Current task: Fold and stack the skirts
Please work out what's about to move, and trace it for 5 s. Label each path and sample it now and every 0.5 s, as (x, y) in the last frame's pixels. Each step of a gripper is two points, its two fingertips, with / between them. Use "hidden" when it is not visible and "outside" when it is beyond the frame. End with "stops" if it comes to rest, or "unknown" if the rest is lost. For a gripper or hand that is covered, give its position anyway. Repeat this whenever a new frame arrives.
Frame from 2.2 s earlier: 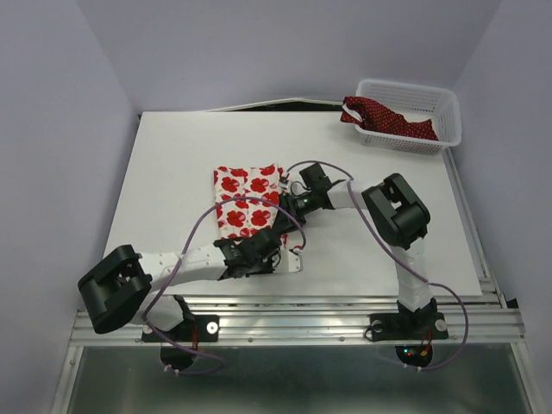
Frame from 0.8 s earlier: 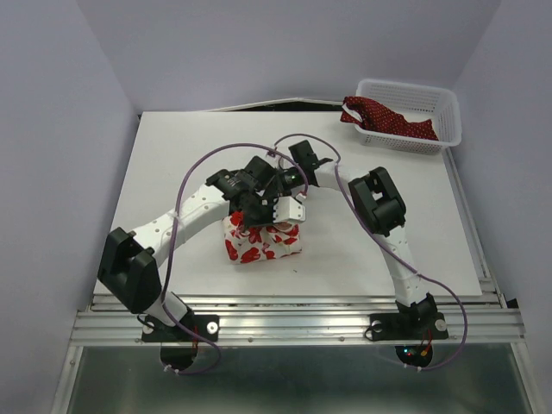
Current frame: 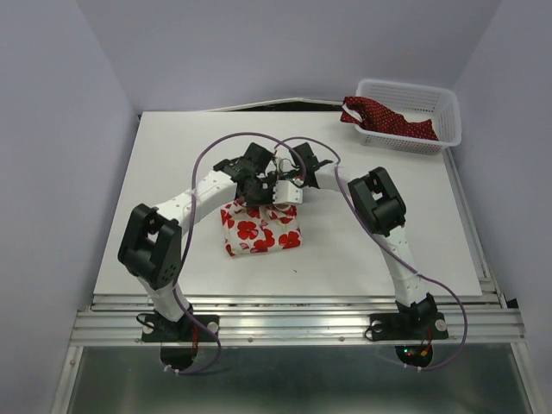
white skirt with red flowers: (260, 227) (260, 227) (260, 227) (260, 226) (259, 223) (259, 223) (259, 223) (248, 205) (233, 185) (229, 179) (229, 179)
robot's left gripper: (264, 200)/(264, 201) (262, 182)/(262, 199) (239, 182)/(249, 194) (250, 227)/(256, 226) (233, 205)/(247, 206) (207, 194)/(232, 191) (212, 225)/(230, 219) (221, 209)/(221, 209) (179, 172)/(198, 165) (198, 166)/(227, 162) (217, 217)/(243, 214)
robot's right gripper: (261, 210)/(263, 210) (259, 199)/(263, 199) (279, 170)/(285, 170) (280, 216)/(286, 218) (279, 213)/(288, 216) (290, 208)/(305, 211) (288, 216)/(302, 221) (286, 212)/(286, 212) (255, 172)/(268, 178) (284, 147)/(302, 151) (303, 149)/(324, 151)

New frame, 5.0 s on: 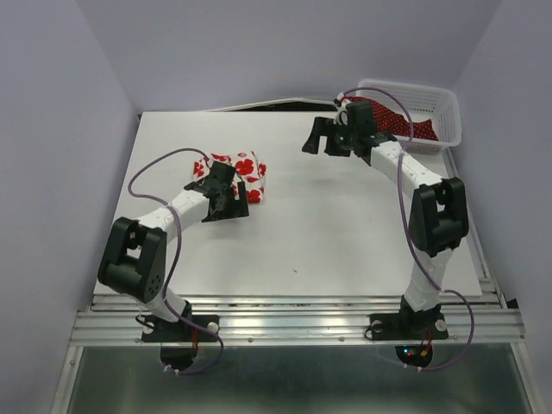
white skirt with red flowers: (229, 179) (224, 172) (202, 149) (192, 139) (189, 136) stops
dark red polka-dot skirt: (386, 121) (386, 121) (386, 121) (386, 121) (386, 121) (386, 121) (386, 121) (386, 121) (386, 119) (383, 99) (364, 73)
robot's left gripper: (217, 218)/(243, 214) (227, 198)/(251, 193) (197, 177)/(220, 169) (188, 165)/(212, 160) (181, 159)/(205, 158) (163, 92)/(195, 97) (208, 136)/(232, 141) (214, 140)/(236, 144) (215, 141)/(237, 145) (217, 148)/(238, 150) (209, 137)/(231, 141)
robot's right gripper: (303, 149)/(324, 151) (306, 155)/(327, 158) (307, 155)/(328, 158) (307, 155)/(327, 158) (308, 155)/(328, 158) (372, 113)/(397, 114) (363, 107)/(385, 101) (351, 109)/(372, 102) (357, 105)/(359, 105) (381, 68)/(381, 68) (400, 5)/(400, 5)

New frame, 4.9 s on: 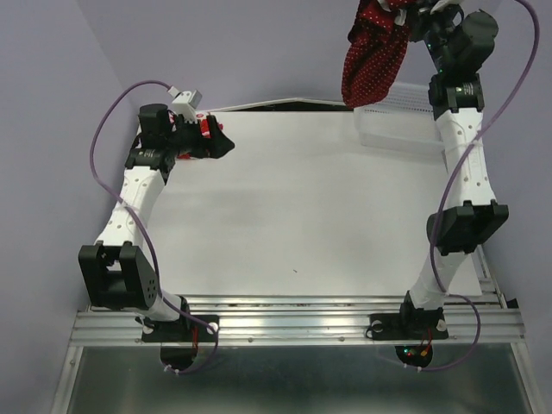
dark red polka-dot skirt: (375, 49) (321, 164) (301, 183) (285, 199) (284, 199) (282, 199) (281, 200) (279, 201) (277, 203) (279, 180) (283, 136)
robot's left gripper: (212, 141)/(233, 144) (197, 143)/(218, 154) (200, 180)/(218, 189) (211, 188)/(225, 198) (233, 201)/(242, 205) (224, 199)/(224, 199) (223, 202)/(223, 202) (223, 202)/(223, 202) (220, 202)/(220, 202) (212, 181)/(212, 181) (189, 96)/(189, 96)
robot's right gripper: outside (303, 127)/(303, 127) (274, 176)/(289, 169) (286, 181)/(295, 177) (271, 191)/(277, 189) (261, 198)/(269, 196) (245, 196)/(252, 193) (241, 192)/(249, 189) (254, 210)/(259, 208) (279, 177)/(279, 177) (370, 82)/(370, 82)

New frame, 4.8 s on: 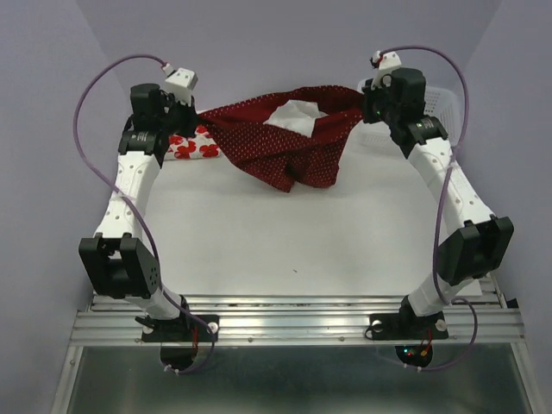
dark red polka-dot skirt: (285, 135) (280, 137) (281, 132) (288, 154) (287, 185) (279, 206) (279, 206) (279, 206) (279, 206) (279, 205) (278, 197)
robot's left gripper: (198, 118)/(198, 118) (185, 110)/(185, 110) (184, 129)/(184, 129) (165, 128)/(165, 128) (189, 135)/(189, 135) (197, 126)/(213, 133) (222, 246)/(226, 257) (236, 249)/(238, 260) (245, 249)/(248, 262) (249, 248)/(252, 260) (250, 230)/(250, 230)
robot's right gripper: (358, 104)/(358, 104) (380, 94)/(380, 94) (387, 100)/(387, 100) (432, 88)/(432, 88) (383, 120)/(383, 120) (348, 144)/(370, 132) (354, 240)/(360, 229) (340, 242)/(347, 232) (337, 244)/(344, 234) (339, 240)/(343, 235) (337, 228)/(337, 228)

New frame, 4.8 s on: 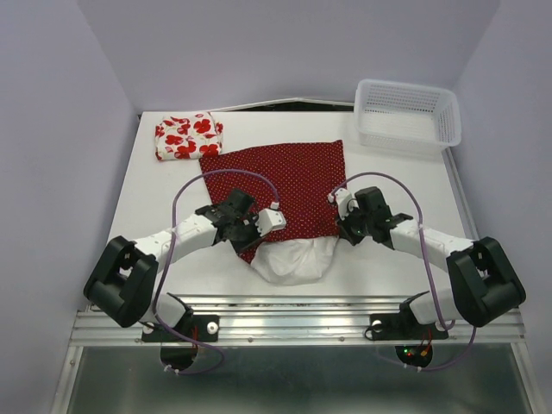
dark red polka-dot skirt: (279, 204) (277, 186) (276, 182) (276, 176) (276, 166) (280, 178) (279, 191) stops
robot's left gripper: (252, 245)/(252, 245) (232, 183)/(232, 183) (227, 187)/(227, 187) (229, 168)/(229, 168) (226, 145)/(226, 145) (230, 160)/(230, 160) (233, 174)/(233, 174) (219, 150)/(232, 155) (284, 192)/(284, 192) (295, 187)/(295, 187) (298, 166)/(298, 166)
robot's right gripper: (339, 235)/(339, 235) (333, 199)/(333, 199) (327, 190)/(327, 190) (325, 173)/(325, 173) (344, 149)/(344, 149) (348, 150)/(348, 150) (328, 171)/(328, 171) (328, 172)/(328, 172) (326, 169)/(326, 169) (323, 171)/(323, 171) (319, 176)/(319, 176)

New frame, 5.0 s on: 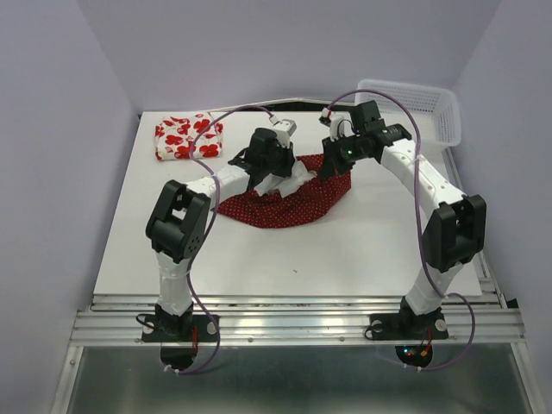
dark red polka-dot skirt: (279, 191) (279, 191) (279, 191) (278, 191) (278, 191) (278, 190) (270, 166) (275, 133) (281, 122) (283, 145) (288, 186)
robot's left gripper: (298, 167)/(298, 167) (272, 190)/(272, 190) (247, 181)/(257, 188) (221, 165)/(229, 167) (234, 198)/(241, 199) (241, 192)/(241, 192) (207, 131)/(207, 131) (204, 108)/(204, 108) (219, 74)/(219, 74) (220, 168)/(220, 168) (224, 201)/(224, 201)
robot's right gripper: (318, 176)/(318, 176) (319, 166)/(319, 166) (325, 162)/(325, 162) (323, 169)/(323, 169) (324, 168)/(324, 168) (325, 169)/(325, 169) (338, 145)/(338, 145) (348, 99)/(348, 99) (352, 70)/(352, 70) (356, 157)/(356, 157) (361, 210)/(361, 210)

